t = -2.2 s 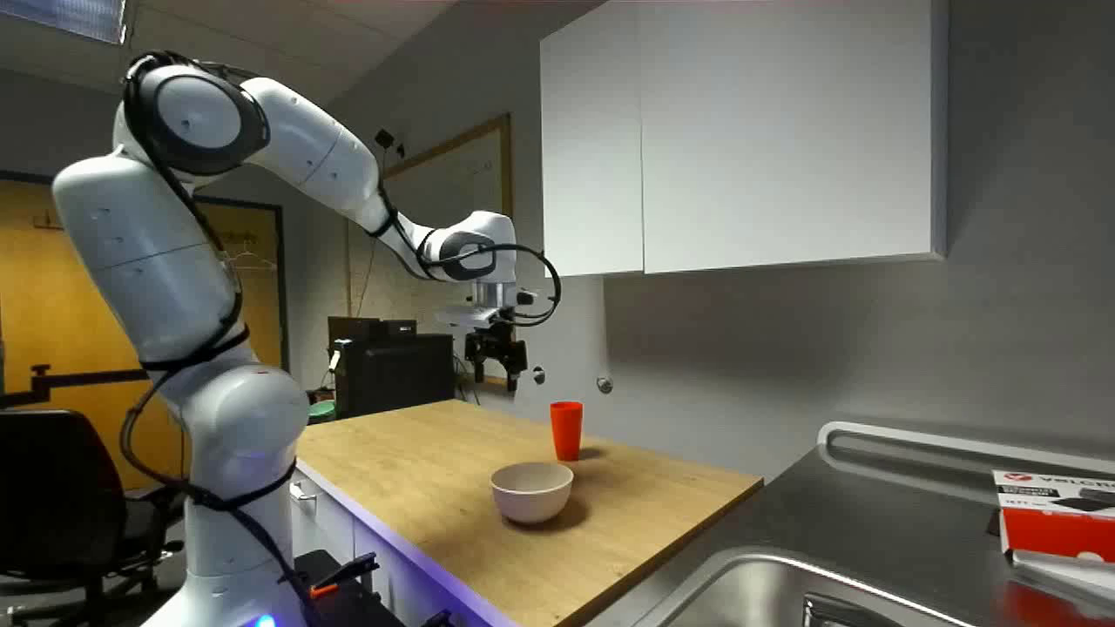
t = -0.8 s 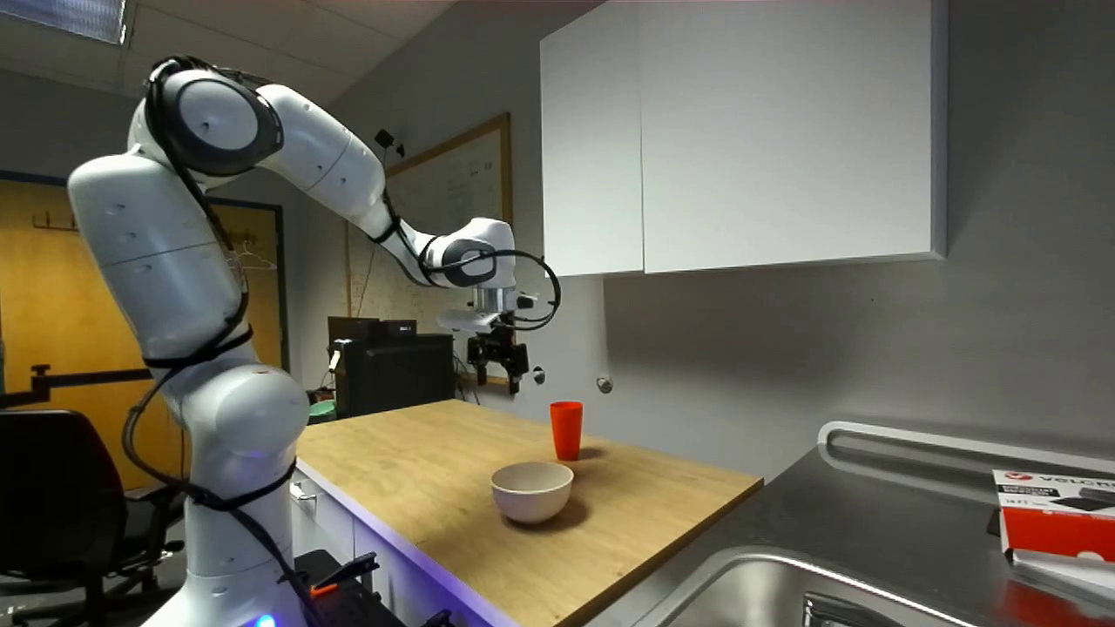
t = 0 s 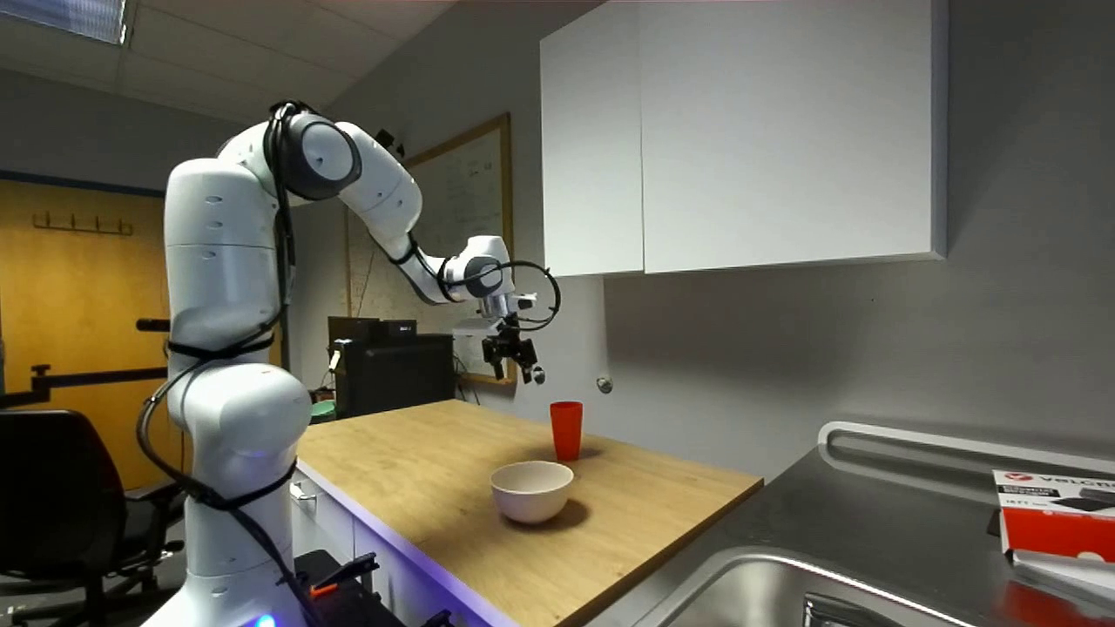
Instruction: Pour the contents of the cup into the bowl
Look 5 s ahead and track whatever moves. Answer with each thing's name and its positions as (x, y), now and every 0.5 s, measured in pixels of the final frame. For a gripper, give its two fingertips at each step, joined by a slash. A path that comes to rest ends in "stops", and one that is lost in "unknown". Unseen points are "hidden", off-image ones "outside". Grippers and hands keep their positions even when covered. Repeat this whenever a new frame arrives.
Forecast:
red plastic cup: (566, 430) (566, 430) (566, 430) (566, 430) (567, 429) (569, 428) (562, 429) (550, 430) (542, 427) (544, 414) (547, 413)
gripper: (527, 379)/(500, 376) (546, 373)/(521, 370) (563, 401)/(539, 397) (563, 421)/(547, 417) (559, 421)/(557, 421) (561, 419)/(560, 419) (565, 424)/(564, 424) (552, 429)/(552, 428) (538, 412)/(538, 411) (541, 388)/(541, 386) (539, 405)/(539, 403)

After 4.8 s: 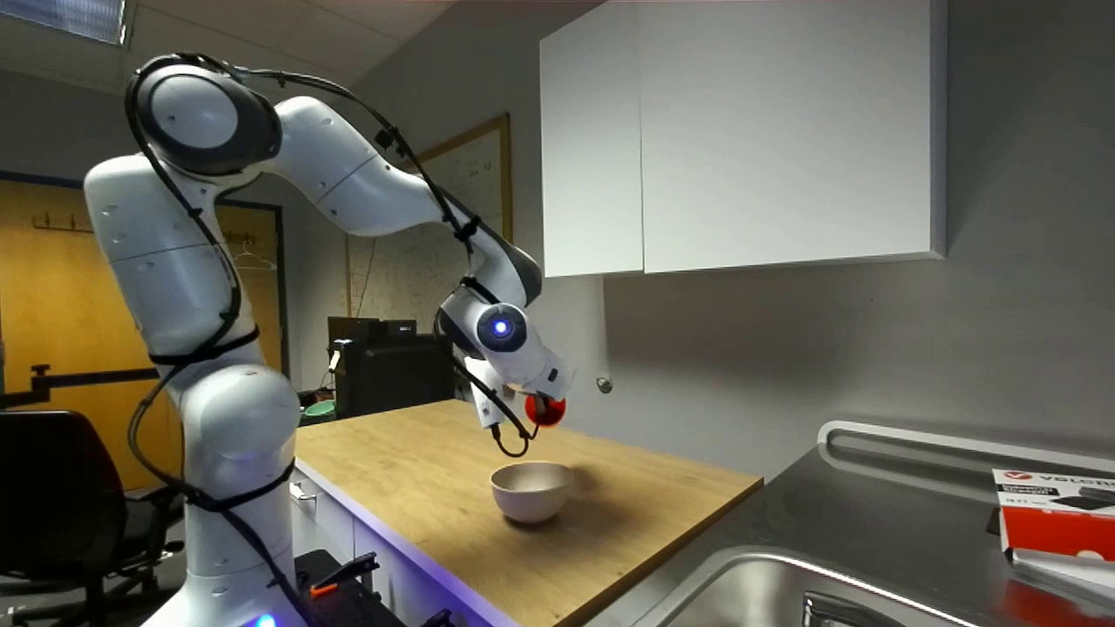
red plastic cup: (545, 406) (549, 424) (552, 436) (555, 436) (551, 424) (546, 411) (544, 401) (543, 392) stops
gripper: (541, 395)/(540, 393) (540, 415)/(540, 414) (547, 418)/(547, 416) (548, 412)/(548, 410) (538, 405)/(538, 403) (527, 393)/(526, 391) (535, 381)/(534, 379) (532, 367)/(531, 365) (531, 359)/(530, 358) (527, 353)/(526, 352) (525, 349)/(523, 348)

